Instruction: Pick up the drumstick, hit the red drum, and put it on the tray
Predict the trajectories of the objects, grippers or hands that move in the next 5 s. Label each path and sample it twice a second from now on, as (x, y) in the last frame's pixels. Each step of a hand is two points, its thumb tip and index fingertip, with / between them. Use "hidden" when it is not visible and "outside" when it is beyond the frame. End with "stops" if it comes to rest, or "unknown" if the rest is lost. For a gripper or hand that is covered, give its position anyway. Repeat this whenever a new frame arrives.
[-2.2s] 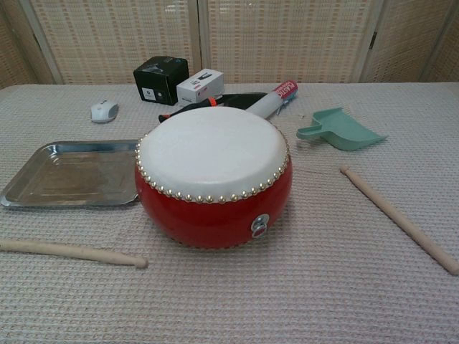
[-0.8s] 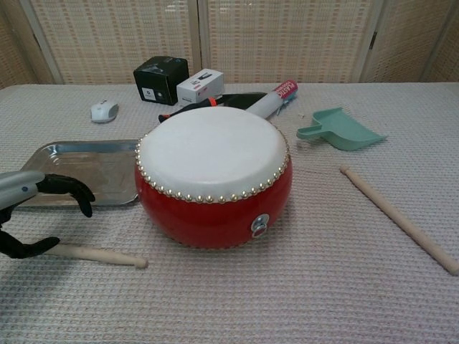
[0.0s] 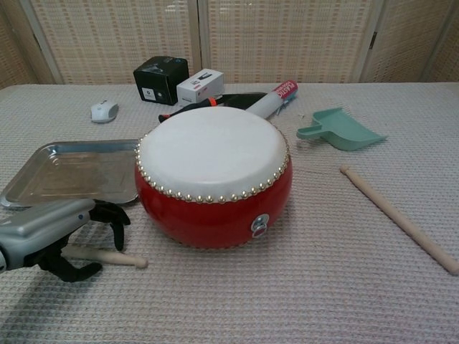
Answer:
wooden drumstick: (71, 252) (76, 246) (69, 230) (46, 195) (27, 191) (14, 196) (23, 189) (37, 181) (65, 179) (60, 185) (53, 189)
silver and black robot hand: (100, 267)/(120, 249) (100, 265)/(114, 253) (89, 246)/(96, 232) (56, 194)/(55, 169) (42, 174)/(39, 154) (42, 167)/(38, 156) (66, 176)/(59, 158) (79, 191)/(79, 165) (88, 192)/(82, 168) (87, 198)/(79, 172) (87, 212)/(76, 181)

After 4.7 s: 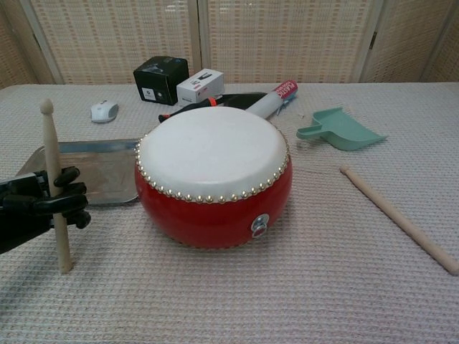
wooden drumstick: (56, 186) (50, 191) (39, 194) (34, 192) (43, 189) (45, 131) (98, 107) (149, 108) (150, 107) (146, 109) (152, 100)
silver and black robot hand: (85, 201)/(76, 173) (87, 220)/(75, 187) (90, 239)/(75, 206) (92, 245)/(72, 219) (87, 231)/(69, 214) (65, 163)/(59, 148) (91, 124)/(96, 107) (129, 117)/(137, 99) (135, 116)/(142, 100) (133, 117)/(142, 101) (136, 111)/(144, 94)

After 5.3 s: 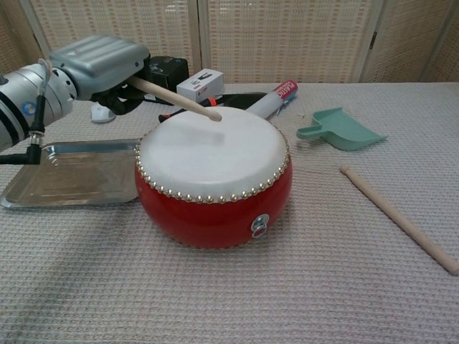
wooden drumstick: (157, 91) (149, 98) (147, 97) (146, 87) (137, 102) (133, 97) (126, 79) (102, 114) (108, 132) (108, 142) (108, 154)
silver and black robot hand: (138, 102)/(146, 85) (133, 107)/(140, 91) (132, 107)/(139, 90) (132, 103)/(136, 85) (122, 112)/(131, 96) (121, 111)/(128, 95) (119, 106)/(120, 87) (87, 131)/(90, 116) (93, 145)/(102, 130) (94, 153)/(116, 127) (88, 161)/(118, 116)

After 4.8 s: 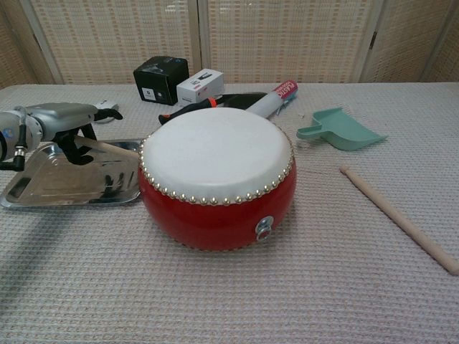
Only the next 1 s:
wooden drumstick: (108, 148) (108, 163) (109, 169)
silver and black robot hand: (92, 158)/(121, 118) (83, 164)/(114, 114) (55, 136)/(77, 77)

